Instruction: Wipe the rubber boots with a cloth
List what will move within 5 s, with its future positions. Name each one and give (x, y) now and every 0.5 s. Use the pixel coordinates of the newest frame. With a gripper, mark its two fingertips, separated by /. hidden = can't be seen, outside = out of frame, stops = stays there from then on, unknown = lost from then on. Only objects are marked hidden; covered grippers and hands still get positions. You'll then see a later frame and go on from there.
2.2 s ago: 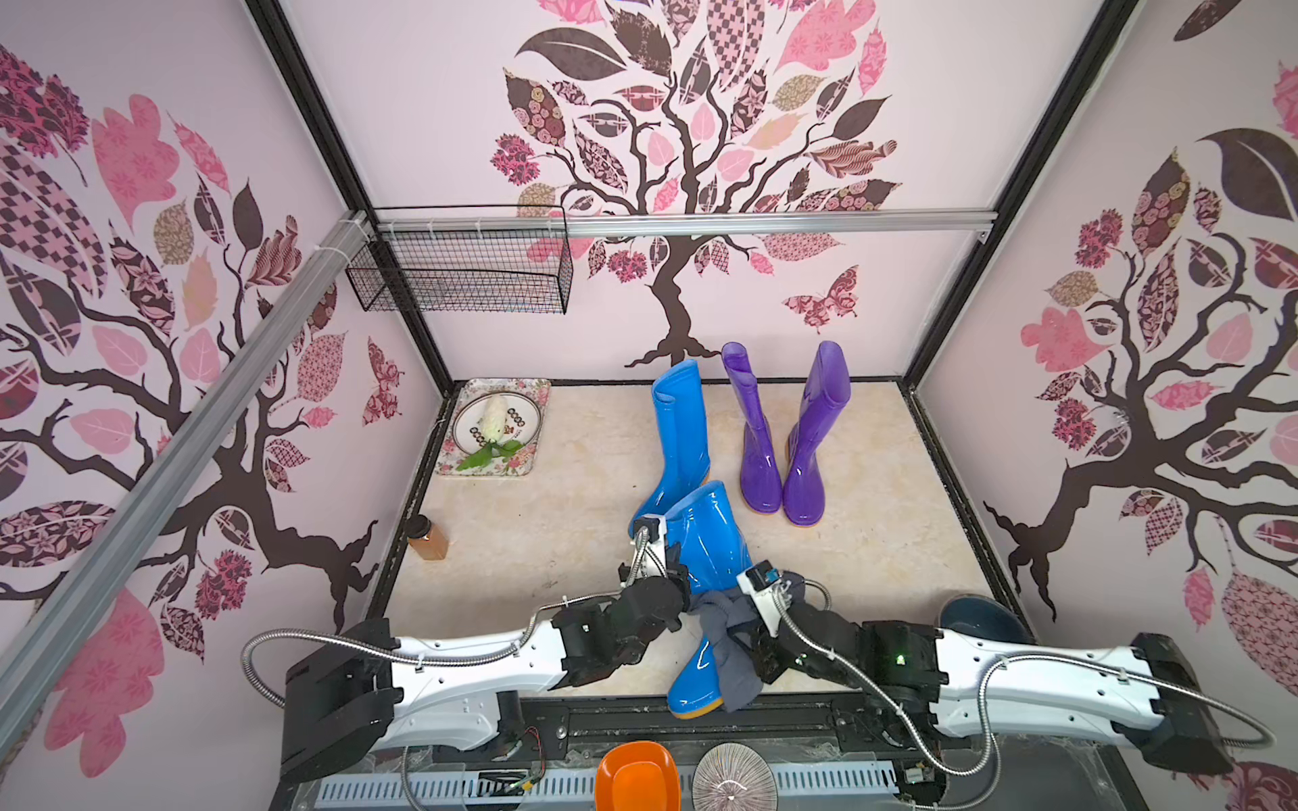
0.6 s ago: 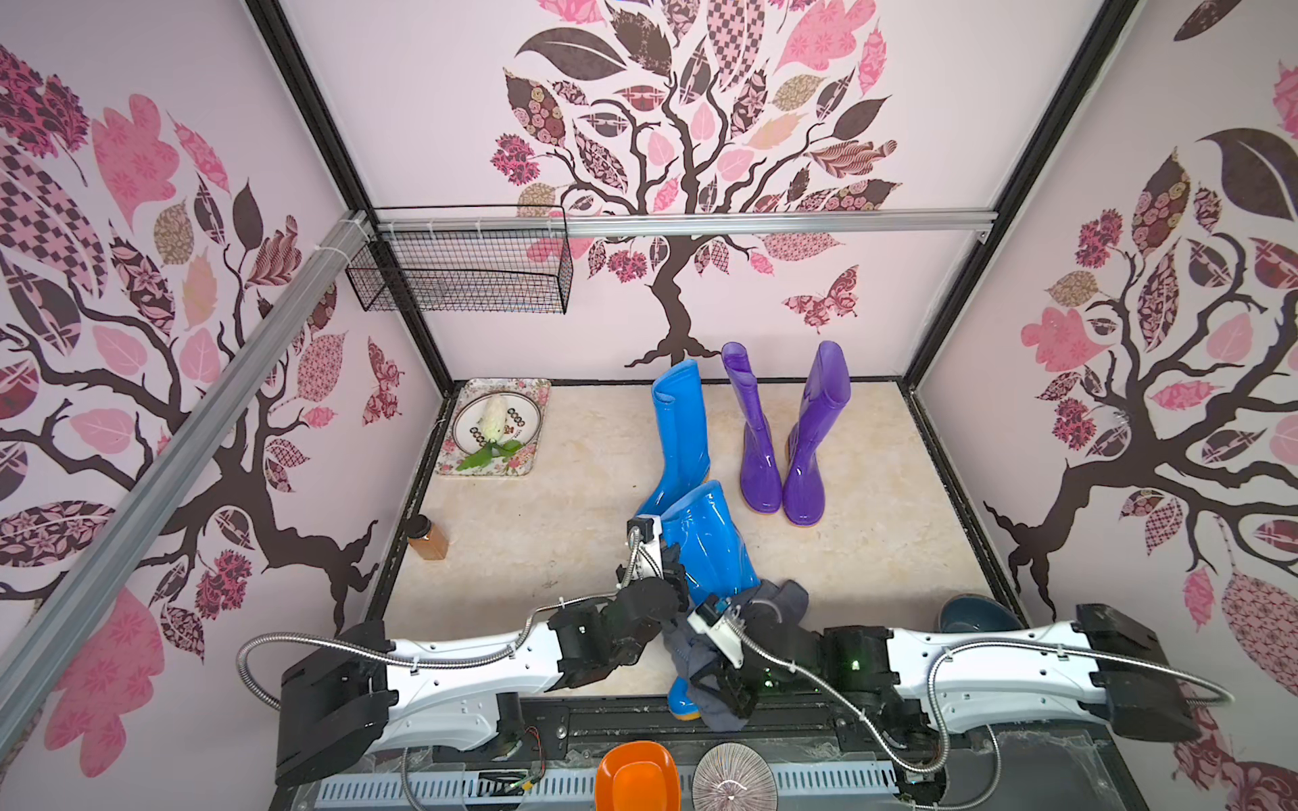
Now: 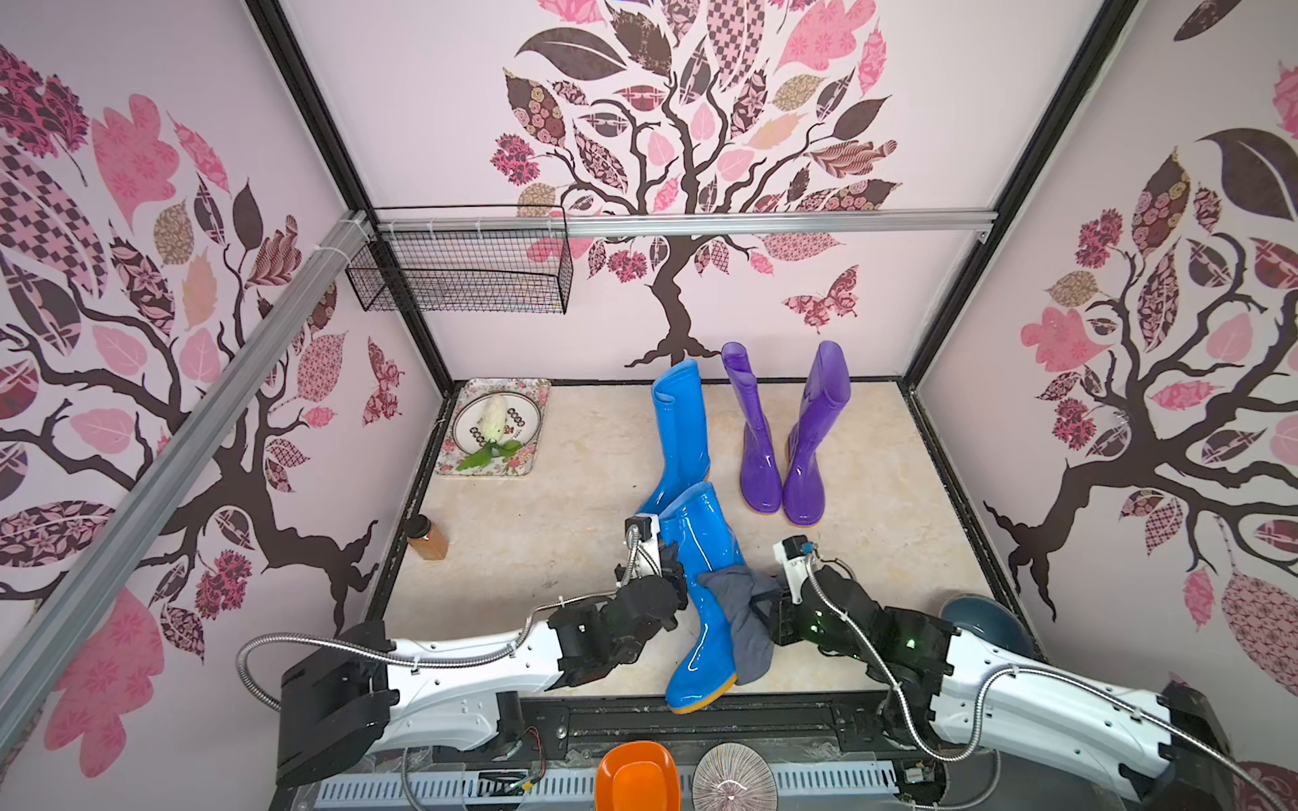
grey cloth: (744, 616) (756, 604) (789, 586) (763, 588) (745, 561) (714, 562) (712, 558) (711, 548) (742, 582) (757, 586) (763, 589)
robot's right gripper: (752, 600)/(756, 599) (762, 586)/(766, 587) (792, 566)/(796, 568) (772, 570)/(777, 570) (708, 557)/(712, 557) (710, 557)/(714, 557) (713, 571)/(717, 571) (702, 545)/(706, 545) (766, 565)/(770, 565) (728, 540)/(732, 539) (778, 587)/(783, 588)

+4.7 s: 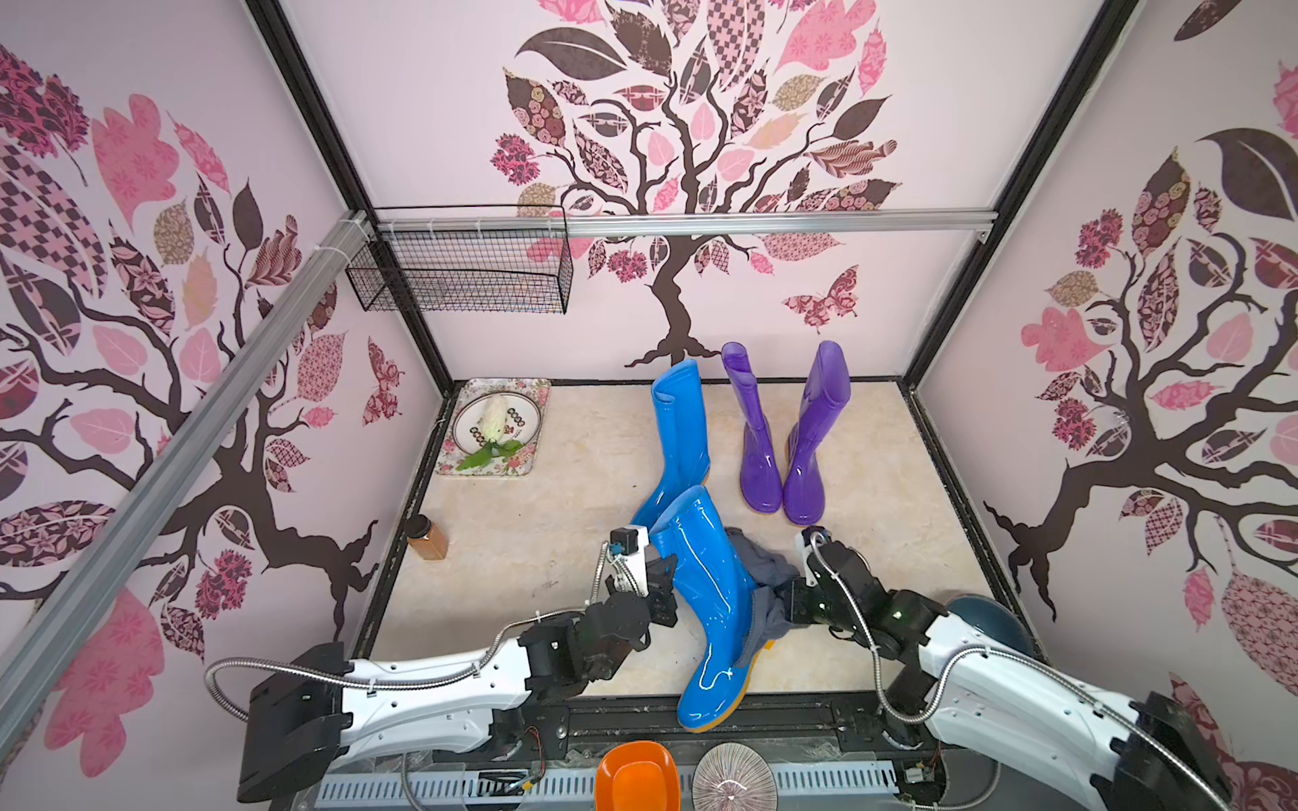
blue rubber boot: (716, 604) (716, 605) (717, 606) (716, 604) (704, 584) (688, 566) (659, 561) (582, 510) (596, 488) (610, 451) (610, 436)
grey cloth: (765, 588) (761, 587) (756, 580) (761, 584) (791, 559) (825, 531) (852, 531) (846, 541) stops
robot's left gripper: (674, 559)/(676, 559) (672, 558)/(674, 558) (672, 558)/(674, 558) (672, 557)/(674, 558) (672, 556)/(674, 556) (683, 534)/(685, 535) (653, 515)/(655, 516) (584, 476)/(586, 476) (591, 444)/(593, 445) (596, 401)/(598, 401) (601, 391)/(604, 392)
robot's right gripper: (775, 593)/(780, 594) (766, 581)/(771, 581) (763, 578)/(767, 579) (772, 585)/(776, 586) (788, 554)/(793, 555) (853, 499)/(858, 500) (871, 505)/(876, 505) (860, 517)/(866, 517) stops

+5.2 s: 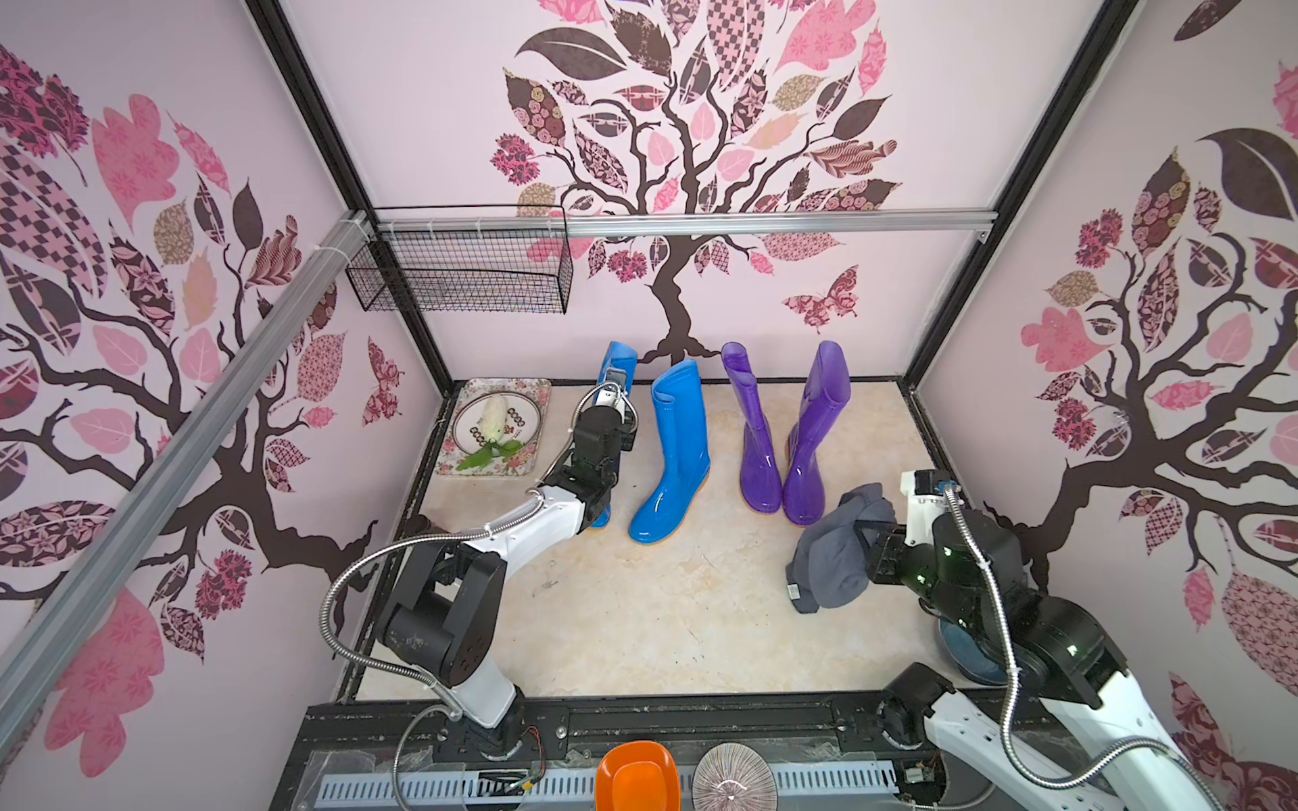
grey cloth: (840, 549) (836, 549) (837, 552) (831, 556) (813, 554) (809, 571) (815, 583) (819, 586) (818, 586) (818, 579) (819, 571)
robot's left gripper: (607, 394)/(609, 394) (609, 389)/(611, 389) (606, 398)/(611, 399) (581, 394)/(626, 396) (573, 398)/(633, 403) (514, 458)/(578, 456) (516, 482)/(578, 480) (526, 484)/(586, 485) (643, 510)/(687, 546) (758, 551)/(789, 608) (794, 535)/(796, 537)
robot's right gripper: (856, 524)/(862, 525) (850, 524)/(855, 525) (853, 530)/(858, 531) (844, 534)/(850, 534) (832, 521)/(837, 520) (833, 527)/(841, 527) (823, 558)/(881, 567) (823, 584)/(885, 593) (817, 527)/(878, 538) stops

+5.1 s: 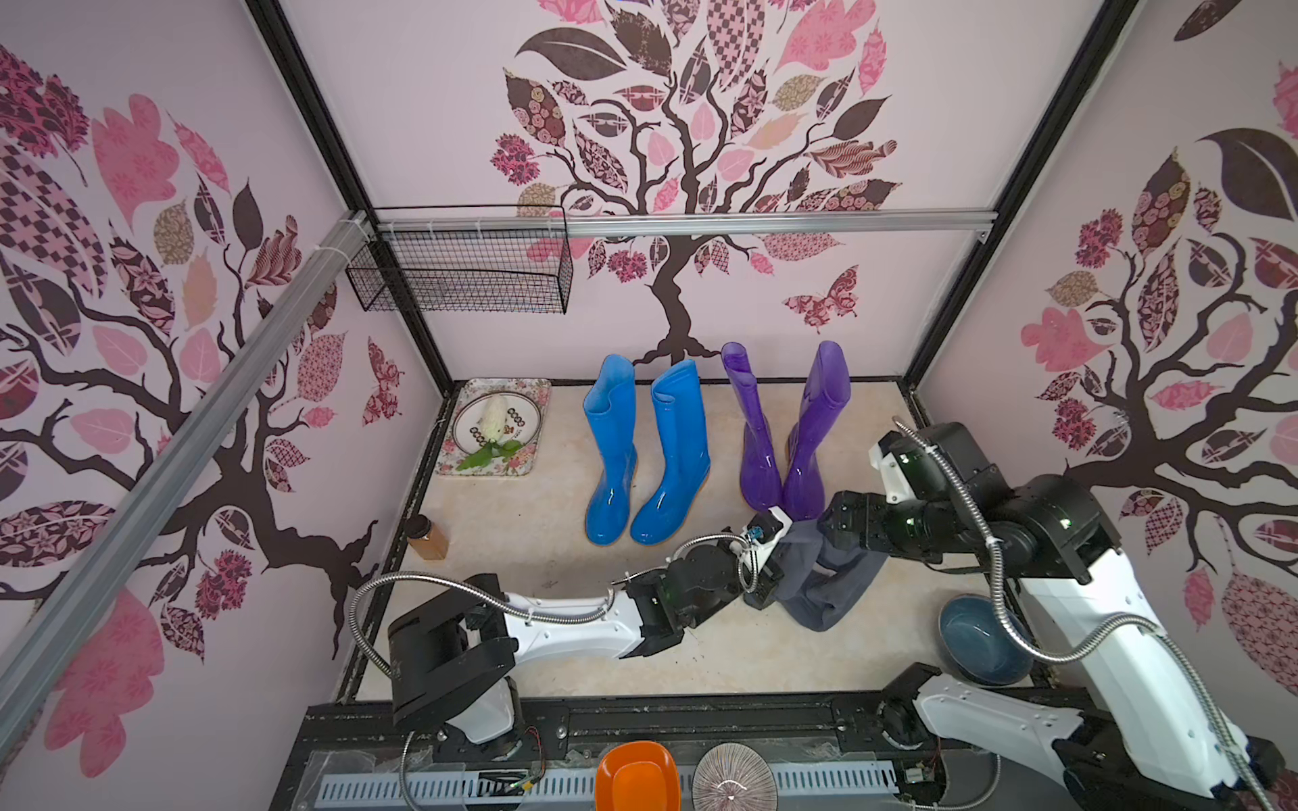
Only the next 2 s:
grey cloth: (819, 570) (803, 578) (786, 586) stops
robot's left gripper: (790, 531)/(792, 533) (720, 557)/(739, 573) (699, 540)/(743, 581) (493, 505)/(550, 495) (459, 516)/(508, 496)
robot's right gripper: (822, 524)/(880, 534) (869, 465)/(932, 479) (836, 465)/(898, 477) (842, 493)/(897, 505) (843, 482)/(893, 496)

